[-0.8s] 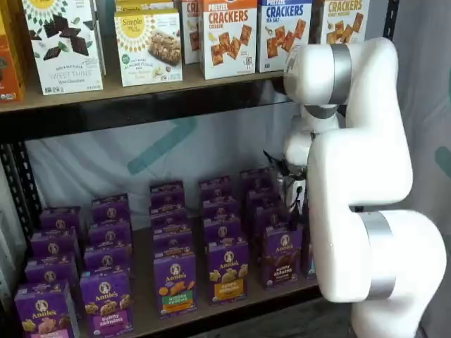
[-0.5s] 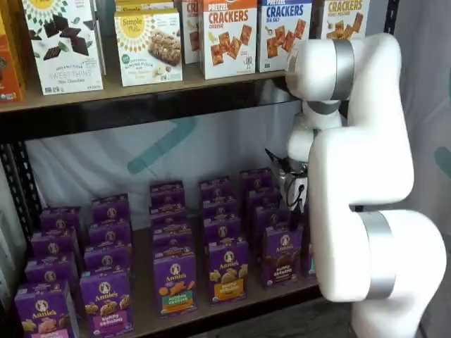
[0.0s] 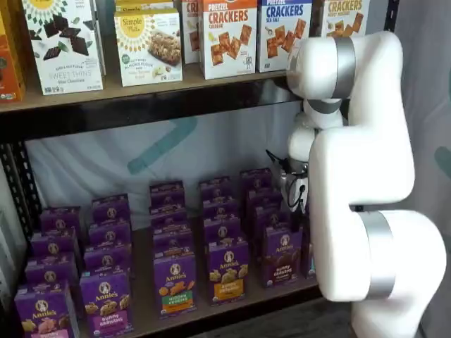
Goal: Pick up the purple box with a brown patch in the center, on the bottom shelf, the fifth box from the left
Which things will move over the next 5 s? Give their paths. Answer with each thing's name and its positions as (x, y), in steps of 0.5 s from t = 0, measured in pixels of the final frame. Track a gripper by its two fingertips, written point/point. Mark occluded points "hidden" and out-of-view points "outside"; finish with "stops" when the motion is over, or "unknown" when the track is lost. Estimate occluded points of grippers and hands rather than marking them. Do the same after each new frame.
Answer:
robot gripper: (295, 232)/(285, 218) (295, 236)/(285, 223) (296, 238)/(287, 224) (298, 241)/(288, 227) (299, 243)/(289, 229) (299, 244)/(288, 230) (298, 244)/(289, 232) (297, 244)/(290, 235) (298, 245)/(291, 236) (298, 246)/(292, 237) (299, 249)/(293, 241)

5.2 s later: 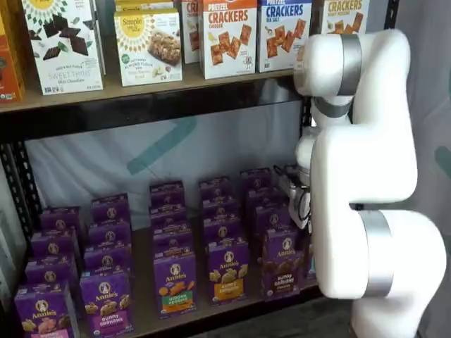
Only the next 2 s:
purple chocolate Bunny Grahams box: (283, 265) (281, 274) (267, 266) (254, 258) (245, 254)
robot gripper: (300, 251)/(293, 242) (300, 260)/(293, 251) (288, 253)/(281, 244) (276, 246)/(269, 237) (268, 242)/(262, 233)

